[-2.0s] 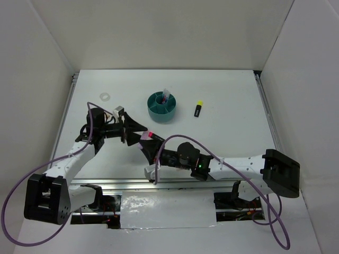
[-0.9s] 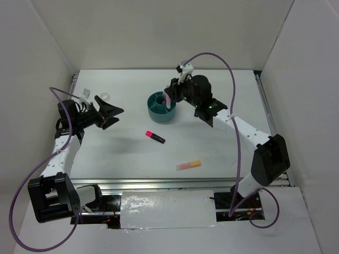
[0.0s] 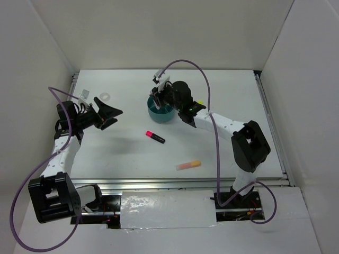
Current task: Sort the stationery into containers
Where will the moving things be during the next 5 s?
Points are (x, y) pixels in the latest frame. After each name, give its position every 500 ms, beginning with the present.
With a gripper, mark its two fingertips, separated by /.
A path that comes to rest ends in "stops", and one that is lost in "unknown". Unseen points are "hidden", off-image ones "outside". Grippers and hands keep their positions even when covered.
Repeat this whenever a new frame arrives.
pale purple highlighter: (156, 103) (153, 104) (153, 108) hidden hidden hidden (153, 110) hidden hidden hidden (153, 110)
orange highlighter: (189, 165) (189, 165) (189, 165) (189, 165) (189, 164) (189, 163) (183, 151) (177, 133) (178, 133) (177, 131) (167, 109)
robot's left gripper: (117, 119)/(122, 111) (116, 120)/(122, 112) (116, 115)/(126, 115) (160, 123)/(169, 135) (178, 156)/(182, 167) (181, 161)/(184, 169) (179, 158)/(181, 162) (174, 131)/(176, 135) (174, 135)/(176, 139) (171, 132)/(176, 139) (125, 108)/(140, 113)
robot's right gripper: (150, 95)/(153, 92) (148, 96)/(151, 94) (145, 94)/(153, 87) (209, 79)/(220, 75) (222, 118)/(232, 117) (222, 119)/(231, 118) (221, 120)/(230, 119) (195, 124)/(202, 125) (181, 123)/(188, 124) (183, 125)/(184, 125) (178, 92)/(180, 91)

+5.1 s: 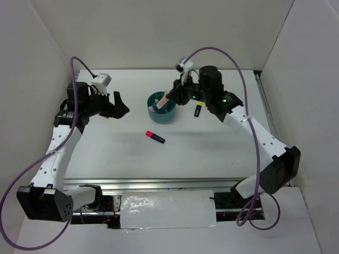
orange highlighter: (164, 101) (160, 102) (159, 103) (161, 108) (165, 110) (166, 110) hidden hidden (166, 110) stops
black highlighter with pink cap: (155, 137) (155, 137) (155, 137) (155, 137) (155, 137) (155, 137) (155, 137) (155, 138) (153, 148) (166, 113) (187, 92)
robot's left gripper: (114, 106)/(129, 109) (114, 110)/(128, 113) (117, 112)/(131, 116) (117, 112)/(131, 116) (116, 110)/(129, 114) (109, 109)/(124, 113) (112, 108)/(126, 113) (105, 104)/(119, 107) (104, 104)/(117, 107) (100, 103)/(113, 106) (100, 99)/(113, 102)
robot's right gripper: (166, 95)/(169, 93) (158, 99)/(160, 96) (157, 99)/(159, 96) (156, 101)/(160, 96) (148, 140)/(149, 135) (148, 145)/(149, 136) (153, 141)/(155, 132) (149, 140)/(149, 135) (149, 150)/(149, 146) (148, 124)/(150, 120) (192, 74)/(196, 74)

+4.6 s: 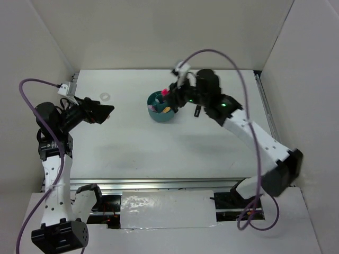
black highlighter with pink cap: (170, 101) (193, 90) (187, 93) (179, 93) (175, 95) (171, 101) stops
black highlighter with yellow cap: (198, 109) (198, 109) (198, 109) (198, 109) hidden hidden (198, 109) (198, 109) (198, 109) (198, 109) (199, 118)
robot's left gripper: (100, 101)/(113, 105) (100, 99)/(112, 102) (99, 101)/(112, 104) (99, 103)/(112, 105) (97, 104)/(111, 105) (95, 104)/(109, 106) (96, 104)/(109, 106) (97, 108)/(111, 109) (98, 111)/(111, 112) (98, 113)/(112, 114) (97, 115)/(111, 116)
robot's right gripper: (162, 98)/(166, 94) (193, 81)/(197, 82) (189, 86)/(192, 86) (179, 85)/(183, 86) (174, 85)/(178, 85) (168, 89)/(174, 90) (186, 83)/(192, 85) (194, 98)/(203, 101) (195, 99)/(203, 102) (194, 110)/(202, 112) (197, 117)/(201, 118)

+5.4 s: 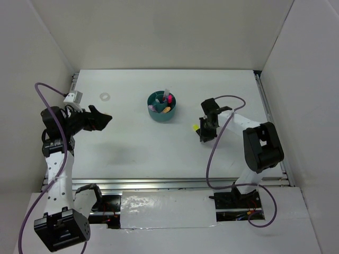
black highlighter with yellow cap: (200, 132) (200, 133) (201, 133) (201, 134) (201, 135) (199, 126) (187, 87) (175, 91) (173, 96) (172, 103) (173, 104)
robot's left gripper: (97, 114)/(111, 116) (97, 115)/(111, 117) (98, 116)/(112, 119) (97, 116)/(111, 119) (97, 117)/(111, 119) (98, 117)/(112, 120) (100, 115)/(113, 118) (102, 116)/(114, 120) (103, 117)/(114, 120) (103, 117)/(115, 120) (93, 105)/(107, 108)
robot's right gripper: (201, 140)/(204, 141) (201, 131)/(207, 131) (196, 129)/(202, 127) (194, 129)/(199, 126) (194, 133)/(199, 131) (194, 124)/(198, 122) (186, 77)/(190, 76) (174, 86)/(177, 84) (172, 90)/(175, 88) (170, 94)/(174, 92) (171, 87)/(180, 82)

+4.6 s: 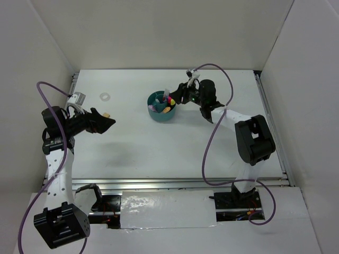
clear tape roll: (105, 97) (105, 97) (105, 97) (105, 97) (105, 97) (105, 97) hidden (114, 103) (133, 92) (147, 98) (158, 108)
robot's left gripper: (103, 117)/(115, 120) (91, 104)/(105, 107) (92, 97)/(100, 98) (101, 79)/(106, 82) (104, 89)/(110, 93) (106, 95)/(112, 99) (104, 97)/(109, 100) (115, 104)/(115, 104) (133, 87)/(133, 88) (149, 102)/(149, 103) (158, 111)/(158, 112)
robot's right gripper: (169, 94)/(174, 92) (172, 80)/(183, 74) (200, 83)/(208, 79) (209, 91)/(219, 89) (212, 88)/(223, 85) (213, 89)/(224, 86) (212, 89)/(223, 86) (200, 82)/(210, 79) (182, 86)/(188, 78) (169, 104)/(169, 88) (172, 99)/(169, 86)

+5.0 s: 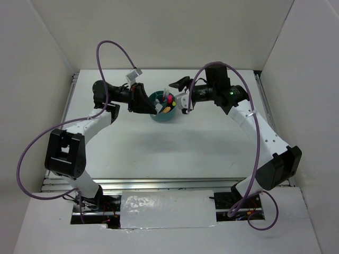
clear tape roll: (158, 108) (162, 117) (164, 120) (165, 120) (165, 120) (166, 122) (168, 125) (168, 121) (168, 112) (170, 89) (173, 72)
robot's left gripper: (158, 111)/(158, 112) (162, 119)/(161, 119) (164, 121)/(163, 120) (165, 121)/(165, 121) (165, 121)/(165, 121) (165, 120)/(163, 120) (156, 109)/(152, 110) (141, 81)/(137, 77) (132, 68)/(127, 71) (104, 79)/(117, 73) (100, 89)/(110, 84)
robot's right gripper: (172, 99)/(169, 86) (177, 117)/(171, 106) (174, 114)/(170, 103) (171, 124)/(165, 112) (169, 124)/(164, 114) (166, 122)/(164, 119) (170, 129)/(168, 125) (170, 122)/(168, 118) (173, 117)/(172, 113) (174, 96)/(175, 92) (175, 75)/(176, 72)

